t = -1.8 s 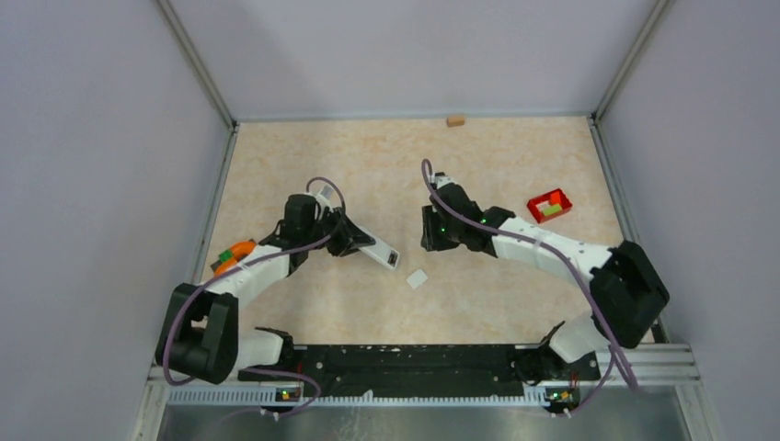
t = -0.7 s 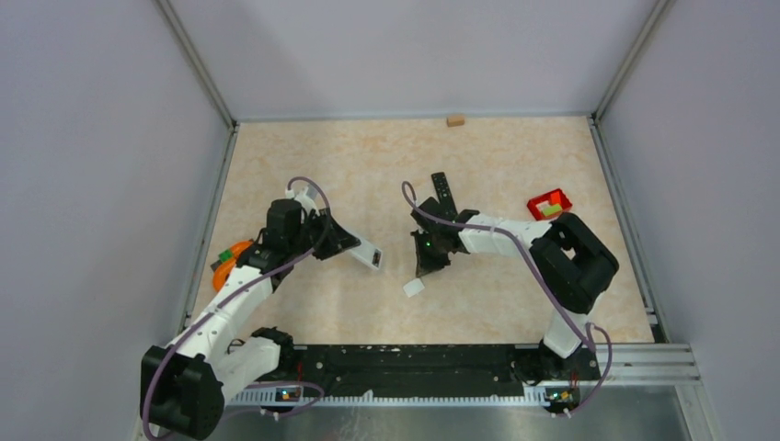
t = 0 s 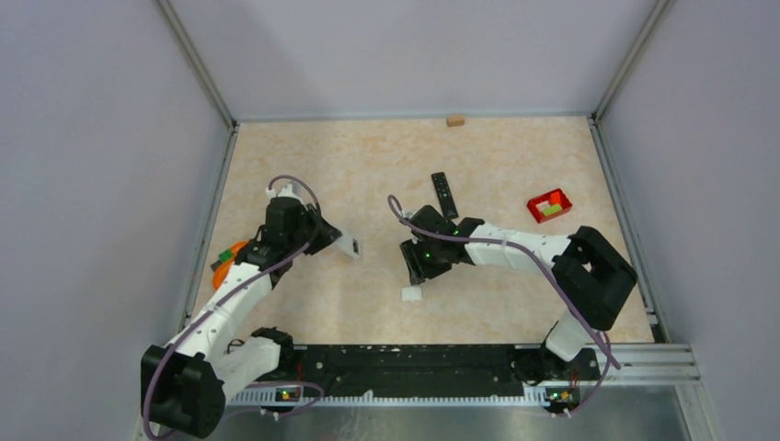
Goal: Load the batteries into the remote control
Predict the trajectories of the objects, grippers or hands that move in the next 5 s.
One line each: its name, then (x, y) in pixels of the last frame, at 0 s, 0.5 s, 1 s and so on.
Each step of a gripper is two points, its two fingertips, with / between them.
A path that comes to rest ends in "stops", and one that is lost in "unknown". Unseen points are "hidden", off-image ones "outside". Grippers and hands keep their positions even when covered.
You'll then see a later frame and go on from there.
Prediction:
white remote control: (342, 241) (317, 234) (322, 237) (326, 240) (331, 241) (338, 238) (343, 239) (347, 230) stops
small white battery cover: (412, 294) (412, 294) hidden hidden hidden (448, 263) (448, 267) (447, 286) (444, 294) hidden hidden
robot's left gripper: (334, 236)/(339, 233) (308, 231)/(313, 227) (311, 231)/(315, 227) (316, 236)/(320, 232) (323, 236)/(327, 232) (330, 233)/(333, 230) (335, 233)/(338, 230) (341, 226)/(345, 223) (333, 220)/(336, 217) stops
robot's right gripper: (412, 283)/(425, 276) (412, 295)/(423, 273) (409, 304)/(415, 282) (425, 265)/(437, 262) (433, 254)/(460, 260) (458, 238)/(467, 239) (452, 252)/(457, 252) (454, 279)/(458, 278) (431, 295)/(448, 274) (446, 305)/(459, 280) (449, 301)/(456, 287)

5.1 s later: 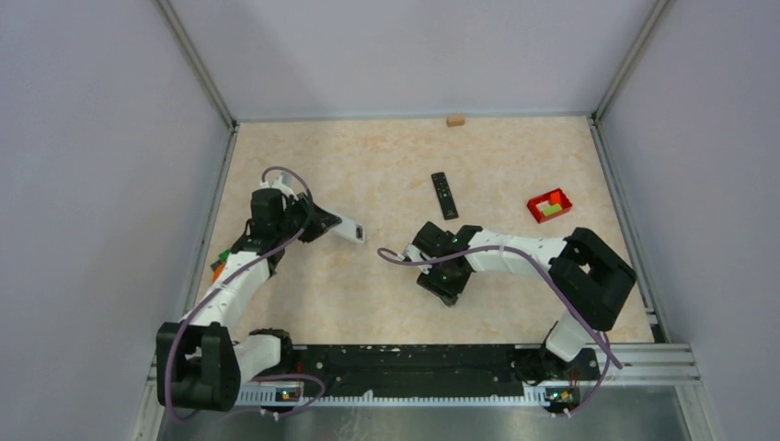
white remote control: (344, 228) (381, 237) (402, 248) stops
robot's left gripper: (335, 222)/(339, 219) (383, 235)/(386, 234) (401, 243)/(404, 242) stops
robot's right gripper: (449, 300)/(456, 287) (438, 276)/(446, 262) (429, 272)/(437, 257) (426, 274)/(434, 259) (426, 273)/(434, 259) (424, 272)/(432, 258) (423, 274)/(431, 260) (423, 275)/(430, 260) (421, 272)/(428, 258) stops

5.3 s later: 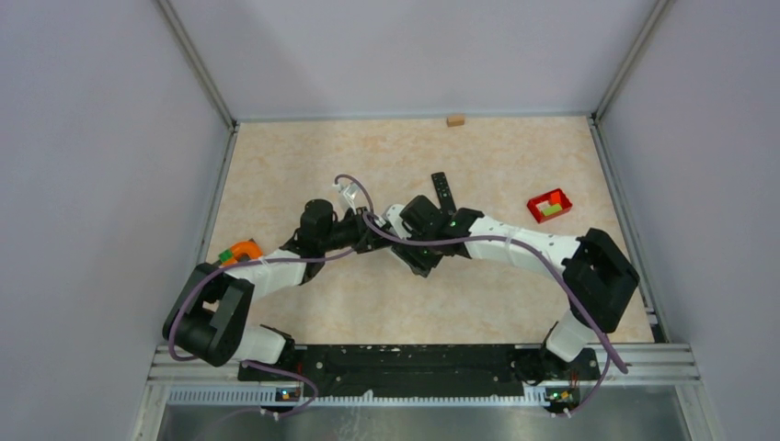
white remote control: (402, 250) (403, 251) (405, 252) (406, 252) (411, 253) (413, 249) (413, 229) (413, 217) (406, 207) (399, 193) (399, 196)
small white battery cover: hidden hidden hidden hidden (423, 266) (425, 261) (427, 239) (429, 225) (422, 214) (414, 201) (412, 208)
robot's left gripper: (398, 241)/(400, 240) (396, 241)/(398, 239) (400, 243)/(402, 241) (402, 244)/(404, 241) (404, 246)/(405, 243) (405, 243)/(407, 240) (407, 223)/(407, 220) (405, 211)/(405, 208) (399, 202)/(398, 198) (395, 188)/(395, 185) (397, 190)/(398, 187)
robot's right gripper: (416, 268)/(425, 255) (415, 270)/(425, 255) (418, 273)/(430, 258) (418, 272)/(431, 255) (408, 269)/(426, 246) (418, 237)/(445, 223) (431, 235)/(450, 247) (430, 225)/(437, 232) (422, 215)/(424, 218) (413, 202)/(416, 204) (409, 210)/(416, 214)

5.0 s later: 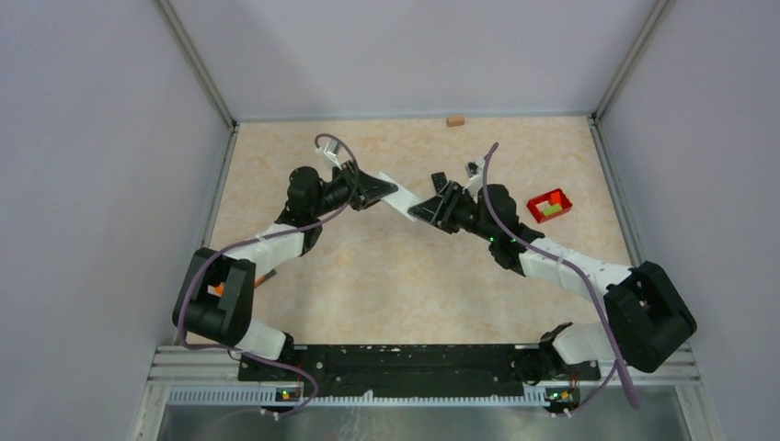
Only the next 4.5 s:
white remote control: (399, 196) (399, 213) (394, 230) (397, 228) (421, 200) hidden hidden (481, 208) stops
small white battery cover: (412, 208) (410, 229) (404, 248) (402, 251) hidden hidden hidden hidden hidden hidden
robot's left gripper: (397, 190)/(398, 187) (400, 203)/(400, 201) (394, 219)/(394, 219) (394, 220)/(394, 221) (368, 205)/(387, 202) (346, 211)/(372, 204) (345, 214)/(371, 206) (333, 215)/(363, 206) (303, 203)/(337, 196) (268, 204)/(306, 197)
robot's right gripper: (409, 210)/(416, 214) (404, 222)/(415, 216) (400, 243)/(402, 229) (397, 250)/(397, 248) (408, 220)/(411, 219) (488, 215)/(493, 214) (491, 217)/(499, 214) (468, 220)/(484, 215) (536, 186)/(571, 191) (612, 205)/(658, 224)

